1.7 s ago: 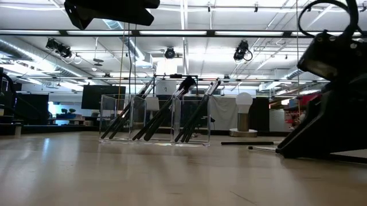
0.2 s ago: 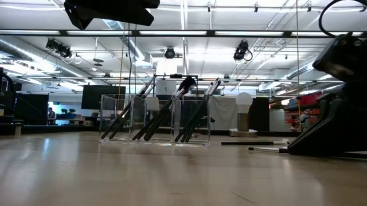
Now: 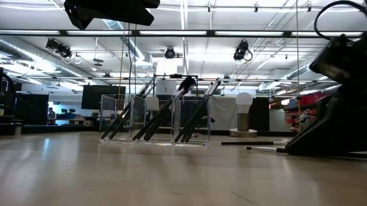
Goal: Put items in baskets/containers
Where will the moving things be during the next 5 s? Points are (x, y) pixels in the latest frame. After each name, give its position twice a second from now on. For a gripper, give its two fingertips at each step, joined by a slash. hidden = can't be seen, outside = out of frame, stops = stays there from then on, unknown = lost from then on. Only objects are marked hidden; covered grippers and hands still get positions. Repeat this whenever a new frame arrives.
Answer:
slim black makeup brush with silver ferrule: (309, 152) (304, 153) (304, 152) (303, 141) hidden hidden hidden hidden (286, 3) (174, 8) (96, 19)
robot's left gripper: (152, 21)/(157, 5) (152, 21)/(157, 5) (152, 21)/(157, 5) (152, 21)/(157, 5) (187, 26)/(195, 13) outside outside outside outside outside outside
robot's right gripper: (292, 167)/(291, 163) (272, 164)/(271, 161) (275, 168)/(274, 167) (271, 155)/(270, 155) (257, 32)/(256, 32) outside outside outside outside outside/(276, 3) outside/(271, 9)

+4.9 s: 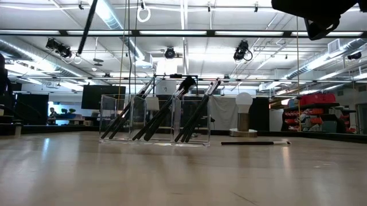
slim black makeup brush with silver ferrule: (92, 11) (107, 38) (122, 65) (132, 92) (127, 110) stops
slim black makeup brush with silver ferrule: (256, 143) (256, 143) (256, 143) (256, 143) (256, 143) (256, 143) (256, 143) (256, 143) (258, 144) (265, 145) (271, 145)
robot's left gripper: outside (130, 8)/(130, 8) (141, 39)/(141, 39) (145, 62)/(145, 62) (144, 70)/(147, 67) (151, 41)/(155, 32) (153, 10)/(159, 1) outside stops
robot's right gripper: outside/(272, 7) outside/(271, 10) outside/(274, 12) outside/(274, 13) outside/(274, 14) (290, 21)/(278, 37) (280, 119)/(285, 126) (234, 128)/(239, 131) (235, 143)/(235, 143) (269, 149)/(269, 150) (280, 130)/(279, 131)

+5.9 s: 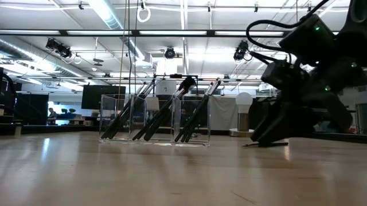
slim black makeup brush with silver ferrule: (265, 145) (265, 144) (265, 144) (265, 144) (265, 144) (267, 145) (260, 144) (280, 141) (300, 130) (318, 88) hidden
robot's left gripper: outside outside outside outside outside outside outside outside outside (153, 1)/outside outside
robot's right gripper: (260, 143)/(253, 140) (254, 153)/(249, 150) (261, 161)/(255, 158) (262, 161)/(256, 159) (269, 161)/(262, 159) (266, 160)/(262, 159) (254, 158)/(254, 158) (270, 150)/(270, 150) (276, 132)/(276, 132) (286, 92)/(285, 92) outside

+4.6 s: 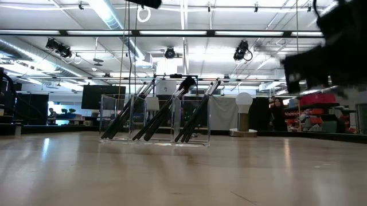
slim black makeup brush with silver ferrule: (321, 80) hidden hidden hidden hidden hidden (167, 21) (161, 46) (162, 80) (160, 96) (161, 110)
black eyebrow comb brush: (163, 108) (163, 108) (163, 108) (163, 108) (163, 108) (163, 108) (163, 108) (163, 108) (163, 108) (166, 101) (166, 101)
robot's left gripper: (159, 4)/outside outside outside outside outside outside outside (173, 21)/(174, 20) (172, 55)/(173, 55) (171, 75)/(174, 73) (168, 82)/(175, 78)
robot's right gripper: (285, 66)/(284, 67) outside outside outside outside outside outside outside stops

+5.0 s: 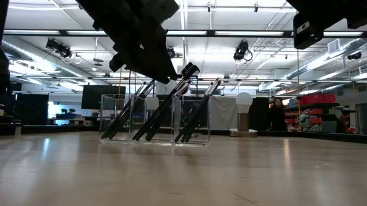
fan-shaped makeup brush: hidden hidden hidden hidden hidden hidden hidden (198, 137) (202, 137) (203, 137) (217, 134)
robot's left gripper: (168, 82)/(175, 78) (167, 20)/(171, 6) (144, 51)/(150, 50) (127, 86)/(132, 88) (147, 97)/(150, 96) (153, 92)/(155, 90) (153, 93)/(155, 91) (153, 92)/(155, 90) (153, 90)/(155, 87) (153, 89)/(154, 87) (155, 85)/(156, 82)
robot's right gripper: outside (301, 1)/(283, 18) (270, 46)/(262, 58) (225, 112)/(233, 117) (207, 107)/(216, 112) (189, 120)/(204, 126) (186, 135)/(199, 139) (195, 142)/(205, 143) (200, 143)/(207, 143) (208, 149)/(210, 148) (211, 147)/(212, 147)

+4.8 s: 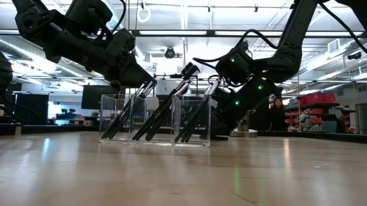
fan-shaped makeup brush: (205, 137) (235, 130) (256, 77) hidden hidden hidden hidden hidden (188, 7) (179, 33) (176, 62)
robot's left gripper: (155, 86)/(156, 83) (154, 82)/(155, 79) (160, 26)/(159, 21) outside outside outside outside outside outside (183, 25)/(184, 24) (184, 50)/(186, 49)
robot's right gripper: (209, 148)/(210, 148) (233, 138)/(234, 138) (255, 92)/(255, 93) outside outside outside outside outside (211, 49)/(210, 68) (254, 97)/(255, 105) (250, 78)/(252, 87)

